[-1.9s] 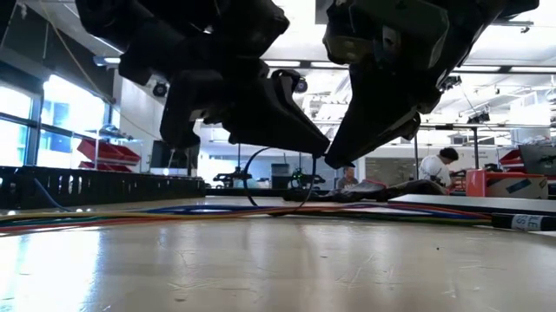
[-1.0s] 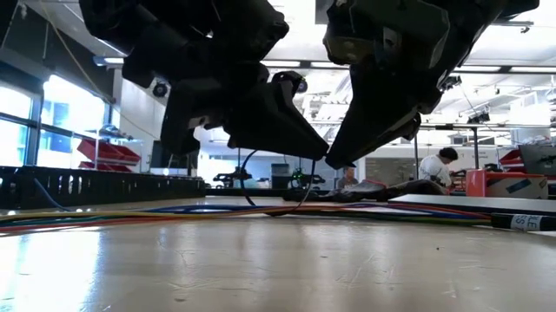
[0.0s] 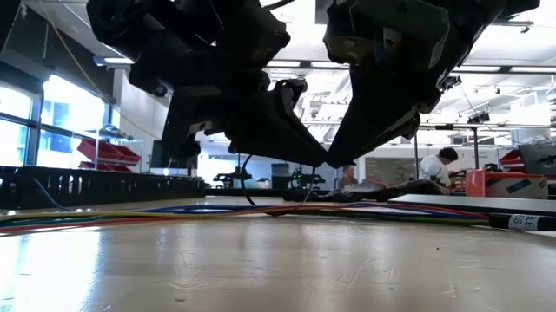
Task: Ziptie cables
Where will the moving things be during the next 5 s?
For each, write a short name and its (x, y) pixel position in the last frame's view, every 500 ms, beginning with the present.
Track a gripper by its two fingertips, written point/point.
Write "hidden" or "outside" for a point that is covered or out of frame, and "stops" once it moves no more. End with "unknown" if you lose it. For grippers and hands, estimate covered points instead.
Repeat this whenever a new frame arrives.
black zip tie: (283, 181) (287, 181) (288, 180) stops
robot's right gripper: (329, 164)/(329, 164) (403, 172)/(403, 172) (356, 131)/(358, 130) (329, 174)/(332, 169) (338, 167)/(338, 167) (424, 190)/(424, 190) (329, 155)/(335, 147) (325, 165)/(325, 164) (325, 165)/(325, 165) (324, 165)/(324, 165) (360, 175)/(360, 175)

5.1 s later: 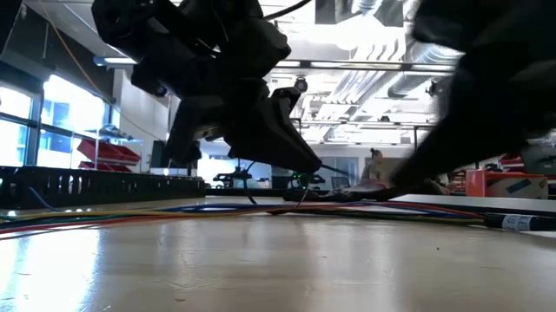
black zip tie: (291, 183) (298, 180) (300, 179) (300, 179) (307, 179) (309, 179) (309, 179) (311, 179) (328, 183) stops
multicolored wire bundle: (265, 210) (266, 210) (270, 210) (271, 210) (275, 210) stops
robot's left gripper: (319, 168)/(319, 168) (322, 161)/(322, 161) (325, 156)/(325, 156) (325, 156)/(325, 156) (324, 158)/(324, 158) (324, 158)/(324, 158) (324, 158)/(324, 158) (323, 159)/(323, 159) (317, 170)/(317, 170) (317, 169)/(317, 169) (319, 166)/(319, 166)
robot's right gripper: (391, 183)/(391, 183) (362, 134)/(362, 131) (330, 164)/(332, 155) (329, 159)/(329, 159) (386, 181)/(386, 181) (363, 130)/(362, 129) (320, 173)/(326, 167) (325, 167)/(325, 167) (415, 205)/(415, 205) (376, 152)/(375, 150) (318, 173)/(323, 165)

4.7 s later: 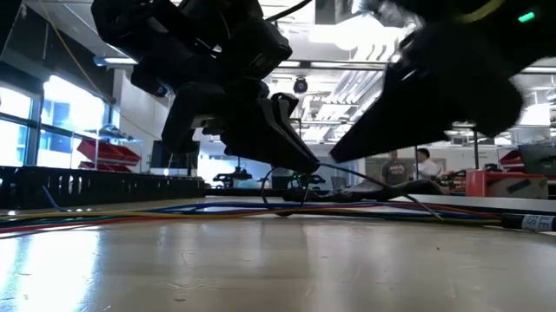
black zip tie: (328, 184) (329, 184) (361, 183) (418, 192) (430, 215) (382, 148) (391, 154) (349, 121) (376, 128) (421, 160) (426, 170)
multicolored wire bundle: (275, 210) (277, 210) (278, 200) (271, 190) (259, 189) stops
robot's right gripper: (333, 155)/(338, 147) (318, 170)/(321, 166) (353, 184)/(353, 184) (517, 225)/(517, 225) outside (377, 155)/(381, 149) (315, 169)/(321, 161) (305, 114)/(299, 117) outside (331, 177)/(332, 168) (313, 185)/(320, 177)

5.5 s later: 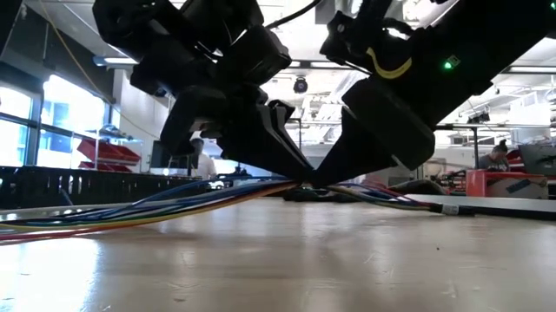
black zip tie: (417, 159) (418, 180) (416, 191) (413, 186) (413, 186) (413, 186) (413, 186) (413, 186) (413, 186) (413, 186) (407, 154)
multicolored wire bundle: (252, 192) (247, 199) (243, 207) (243, 211) (243, 211) (243, 211) (243, 211) (243, 211) (243, 211) (243, 211) (231, 168)
black slotted cable duct: (100, 187) (100, 187) (100, 187) (100, 187) (100, 187) (100, 187) (132, 188) (165, 190) (184, 191) stops
robot's left gripper: (311, 176)/(311, 176) (299, 192)/(299, 192) (307, 182)/(306, 183) (242, 121)/(245, 119) (152, 158)/(166, 161) (142, 182)/(150, 183) (146, 195)/(147, 195) (204, 202)/(204, 202) (226, 186)/(227, 185) (222, 112)/(221, 102) (207, 45)/(204, 39)
robot's right gripper: (313, 183)/(314, 182) (376, 206)/(376, 206) (471, 210)/(471, 209) (427, 131)/(422, 132) (379, 93)/(383, 98) (376, 92)/(382, 97) (403, 73)/(398, 88) outside/(410, 31) (433, 175)/(416, 169) (428, 220)/(419, 216) (415, 148)/(415, 149)

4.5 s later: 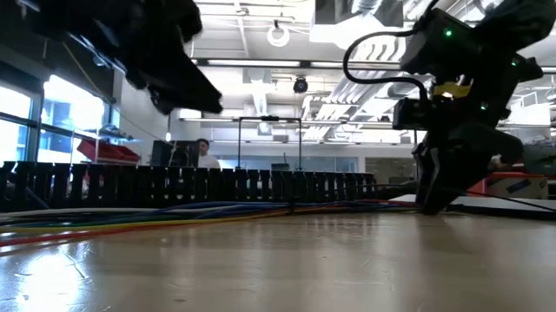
black zip tie: (413, 186) (407, 154) (402, 122) (408, 120) (390, 93) (385, 70) (394, 61) (401, 61) (327, 24) (278, 42) (281, 113)
multicolored wire bundle: (243, 211) (231, 168) (218, 126) (221, 113) (218, 113) (227, 114) (242, 119) (247, 120) (214, 116) (185, 110) (175, 104)
robot's left gripper: (222, 112)/(221, 102) (207, 45)/(204, 39) (234, 55)/(223, 42) (269, 61)/(257, 29) (275, 130)/(276, 119) (258, 98)/(258, 98) (258, 114)/(259, 104) (323, 85)/(327, 62) (309, 132)/(309, 132) (126, 52)/(126, 52) (20, 123)/(20, 123)
robot's right gripper: (428, 220)/(419, 216) (415, 148)/(415, 149) outside outside outside outside outside outside outside outside (319, 42)/(319, 42)

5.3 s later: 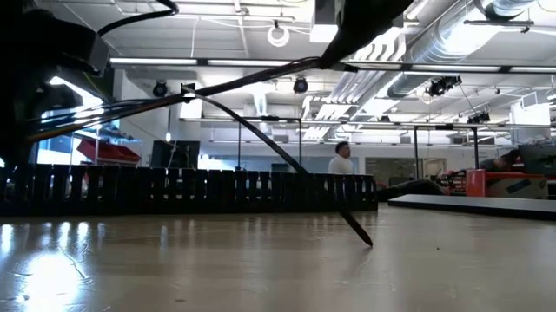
black zip tie: (282, 155) (290, 156) (294, 173) (314, 193) (317, 183) (314, 146) (308, 129) (280, 134) (265, 137) stops
multicolored wire bundle: (169, 100) (175, 115) (180, 153) (181, 177) (184, 194) (190, 198) (193, 199) (214, 199) (228, 199) stops
black slotted cable duct: (184, 191) (181, 191) (175, 191) (173, 191) (172, 191) (172, 191) (172, 191) (193, 191) (208, 192) stops
robot's left gripper: (5, 167)/(5, 167) outside outside (32, 130)/(11, 125) (90, 109)/(78, 105) (122, 93)/(113, 87) (123, 144)/(115, 139) (123, 189)/(116, 192) (170, 129)/(162, 129) (158, 111)/(150, 108) (153, 108)/(144, 105)
robot's right gripper: (322, 65)/(322, 65) (321, 85)/(321, 85) (320, 106)/(320, 106) (320, 120)/(320, 120) (353, 169)/(353, 169) (367, 178)/(358, 171) (322, 179)/(314, 174) (373, 207)/(366, 205) (377, 146)/(373, 146) (426, 164)/(423, 157) (439, 201)/(453, 189)

